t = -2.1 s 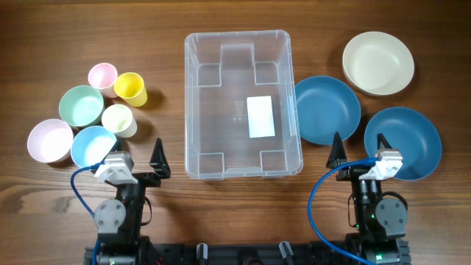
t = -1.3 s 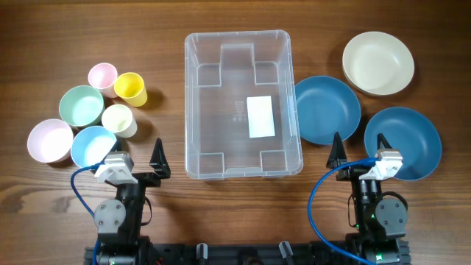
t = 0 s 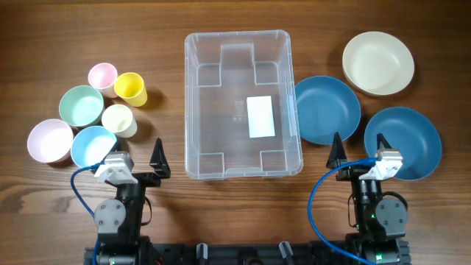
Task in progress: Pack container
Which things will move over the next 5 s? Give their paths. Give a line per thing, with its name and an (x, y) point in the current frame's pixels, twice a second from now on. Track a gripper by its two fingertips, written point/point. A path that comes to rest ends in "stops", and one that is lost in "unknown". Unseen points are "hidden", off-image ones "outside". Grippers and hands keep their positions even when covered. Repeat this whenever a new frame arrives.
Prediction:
cream plate: (378, 63) (378, 63) (378, 63) (378, 63) (374, 61) (367, 57) (366, 55) (289, 31) (225, 66) (229, 86) (232, 97)
robot's left gripper: (120, 142)/(158, 140) (120, 139)/(157, 135) (118, 129)/(157, 119) (122, 132)/(160, 122) (122, 128)/(160, 119) stops
robot's right gripper: (338, 134)/(377, 135) (334, 123)/(371, 126) (336, 85)/(373, 96) (401, 65)/(425, 90) (386, 76)/(399, 88) (391, 79)/(393, 81) (396, 74)/(396, 74) (331, 30)/(331, 30) (263, 68)/(264, 68) (260, 61)/(273, 61) (396, 36)/(425, 59)

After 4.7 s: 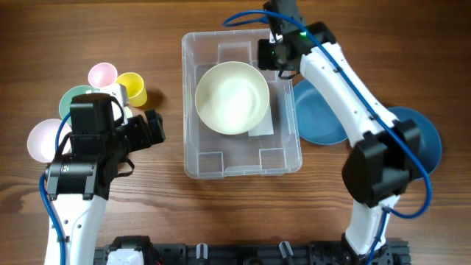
dark blue plate: (403, 144) (403, 144) (411, 127) (425, 100) (438, 72) (316, 51) (251, 68) (237, 88) (233, 95) stops
dark blue plate: (326, 110) (326, 110) (326, 110) (326, 110) (326, 110) (326, 110) (326, 110) (326, 110) (326, 110) (328, 105) (307, 100)
robot's right gripper: (263, 58)/(277, 58) (457, 80)/outside (414, 148)/(425, 180) (412, 166)/(414, 172) (425, 148)/(425, 148) (361, 43)/(361, 43) (284, 71)/(285, 71) (277, 69)/(300, 71) (371, 97)/(394, 116) (353, 122)/(362, 129) (357, 123)/(357, 123)

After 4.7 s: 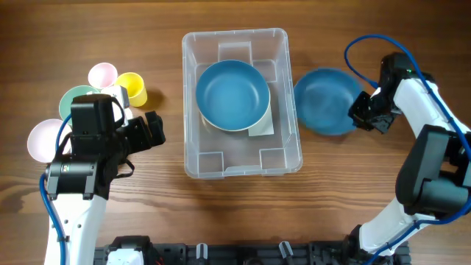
clear plastic bin: (240, 104) (240, 104) (240, 104) (239, 103) (237, 100) (234, 97) stops
cream plate: (233, 96) (233, 96) (233, 96) (233, 96) hidden hidden hidden (234, 82) (234, 82) (234, 82) hidden
dark blue plate: (329, 102) (292, 99) (255, 96) (233, 94) (233, 89) (233, 84) (233, 79) stops
robot's left gripper: (122, 130)/(160, 121) (122, 130)/(160, 121) (122, 130)/(160, 121) (125, 127)/(161, 119) (235, 128)/(254, 137) (228, 139)/(241, 143) (228, 119)/(247, 127) (115, 88)/(160, 87) (131, 86)/(158, 81) (152, 81)/(152, 81) (208, 76)/(208, 76)
robot's right gripper: (356, 125)/(357, 125) (377, 86)/(378, 87) (286, 66)/(286, 66) (287, 70)/(305, 70) (393, 86)/(407, 98) (390, 87)/(404, 99) stops

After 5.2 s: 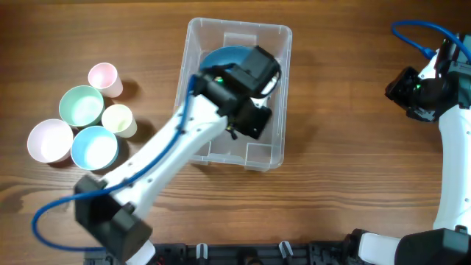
cream cup: (119, 121) (119, 121) (119, 121) hidden (119, 121) hidden hidden hidden (249, 132) stops
robot's left gripper: (251, 124)/(252, 124) (264, 127)/(264, 127) (259, 138)/(262, 138) (220, 101)/(255, 103) (106, 120)/(133, 102) (132, 122)/(137, 120) (172, 82)/(172, 82) (259, 129)/(265, 130) (123, 59)/(154, 44) (118, 80)/(140, 67) (124, 72)/(124, 72)

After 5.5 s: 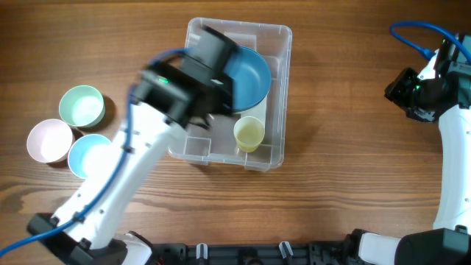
light blue bowl: (92, 156) (92, 156) (92, 156) (93, 160) (108, 147) (158, 134) (212, 132) (212, 132) (212, 132) hidden hidden
mint green bowl: (82, 106) (82, 106) (82, 106) (82, 106) hidden hidden (82, 106) (82, 106) (82, 106) (141, 118) (199, 129)
pale pink bowl: (50, 141) (50, 141) (50, 141) (50, 141) (50, 141) (50, 141) (50, 141) (50, 141) (50, 141) (46, 146) (43, 151)
robot's left gripper: (217, 96)/(218, 96) (261, 124)/(271, 128) (106, 98)/(140, 86) (101, 159)/(122, 141) (118, 153)/(118, 153) (208, 113)/(208, 113) (213, 131)/(234, 133) (76, 74)/(106, 56) (101, 111)/(111, 105) (146, 74)/(146, 74) (224, 125)/(232, 126)

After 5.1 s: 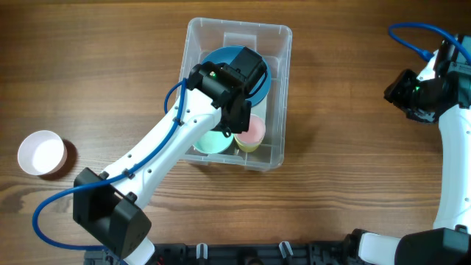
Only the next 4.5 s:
pale pink bowl: (42, 152) (50, 149) (57, 146) (62, 144) (86, 142) (143, 137) (199, 132) (210, 131) (210, 131) (219, 134)
robot's left gripper: (223, 124)/(234, 126) (44, 112)/(57, 99) (62, 156)/(69, 145) (64, 115)/(77, 101) (81, 141)/(89, 132) (109, 96)/(109, 96) (230, 119)/(230, 119) (181, 99)/(206, 100) (134, 94)/(135, 94) (179, 119)/(179, 119)
robot's right gripper: (388, 91)/(403, 102) (388, 92)/(403, 102) (388, 92)/(403, 102) (388, 92)/(403, 102) (388, 92)/(403, 102) (388, 92)/(403, 102) (388, 92)/(403, 102) (388, 90)/(403, 100) (324, 66)/(333, 69) (289, 69)/(293, 70)

